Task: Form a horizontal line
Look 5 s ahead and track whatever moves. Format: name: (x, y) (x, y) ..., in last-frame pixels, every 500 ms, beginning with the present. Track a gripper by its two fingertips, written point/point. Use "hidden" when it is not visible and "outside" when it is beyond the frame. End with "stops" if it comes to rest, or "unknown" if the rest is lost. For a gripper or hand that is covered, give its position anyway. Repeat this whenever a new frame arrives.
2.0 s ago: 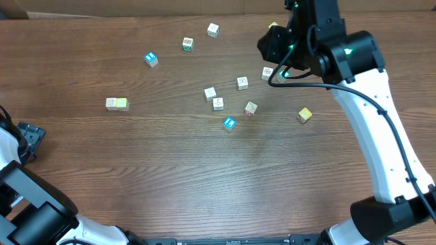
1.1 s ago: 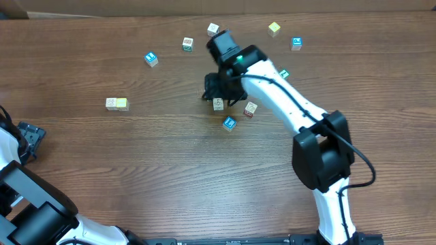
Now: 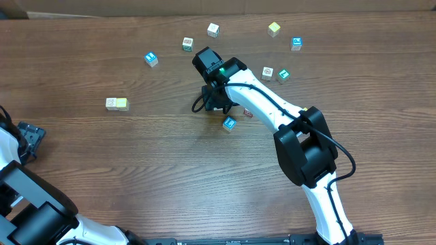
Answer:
white block with anchor picture: (218, 104) hidden (218, 104) hidden hidden hidden hidden hidden hidden hidden (149, 113)
robot's right gripper: (211, 103)/(228, 100) (215, 103)/(226, 101) (214, 102)/(225, 100) (214, 102)/(225, 100) (220, 105)/(226, 104) (183, 70)/(190, 69) (150, 94)/(157, 93) (152, 108)/(158, 107) (146, 112)/(162, 109) (153, 109)/(162, 107) (165, 109)/(165, 109)

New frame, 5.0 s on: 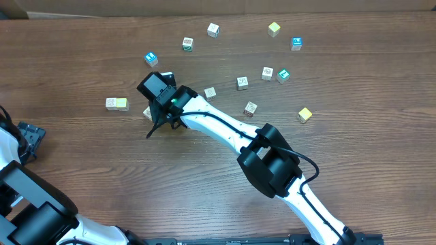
robot's right gripper: (165, 109)/(165, 109) (158, 123)/(158, 123) (152, 123)/(152, 123) (157, 125)/(157, 125) (153, 117)/(153, 117) (153, 118)/(154, 117) (161, 107)/(161, 107) (160, 106)/(160, 106) (155, 108)/(155, 108) stops

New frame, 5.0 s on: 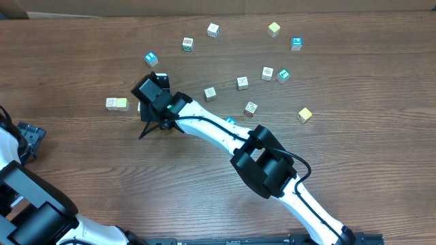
white block with anchor picture: (144, 107) (142, 108) (142, 108) (141, 108) (139, 108) (136, 108) (136, 107) (134, 107) stops
robot's right gripper: (152, 108)/(152, 108) (149, 106)/(149, 106) (152, 108)/(152, 108) (153, 110)/(154, 110) (149, 107)/(151, 107) (145, 105)/(147, 105) (148, 112)/(150, 112) (143, 107)/(145, 107) (142, 107)/(144, 107) stops

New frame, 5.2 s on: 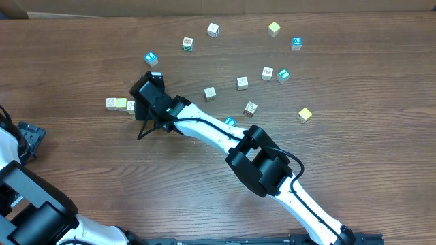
robot's right gripper: (144, 105)/(145, 105) (143, 105)/(144, 105) (141, 101)/(142, 101) (146, 115)/(146, 115) (138, 123)/(138, 123) (136, 120)/(136, 120) (135, 119)/(135, 119) (136, 117)/(136, 117) (135, 115)/(135, 115) (135, 112)/(135, 112) (134, 111)/(134, 111)

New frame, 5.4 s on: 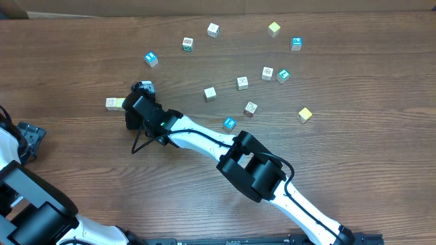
robot's right gripper: (134, 110)/(134, 110) (143, 113)/(143, 113) (152, 101)/(152, 101) (147, 103)/(148, 103) (145, 105)/(145, 105) (144, 106)/(144, 106) (141, 108)/(141, 108) (141, 110)/(142, 110) (142, 105)/(143, 105) (141, 102)/(142, 102) (140, 100)/(141, 100)

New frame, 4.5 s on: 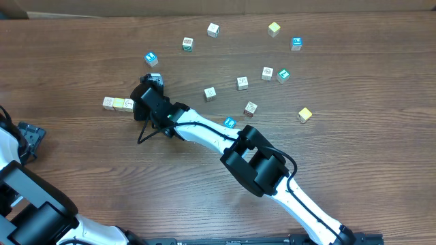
robot's left gripper: (19, 172)/(36, 141) (19, 172)/(36, 141) (19, 172)/(36, 141) (19, 172)/(36, 141) (19, 172)/(36, 141) (19, 172)/(36, 141) (19, 172)/(36, 141) (19, 172)/(36, 141) (44, 126)/(45, 123) (84, 92)/(84, 92) (97, 98)/(97, 98)
robot's right gripper: (141, 102)/(142, 102) (140, 100)/(141, 100) (138, 98)/(139, 98) (140, 104)/(140, 103) (136, 109)/(136, 109) (149, 109)/(149, 109) (154, 107)/(156, 107) stops

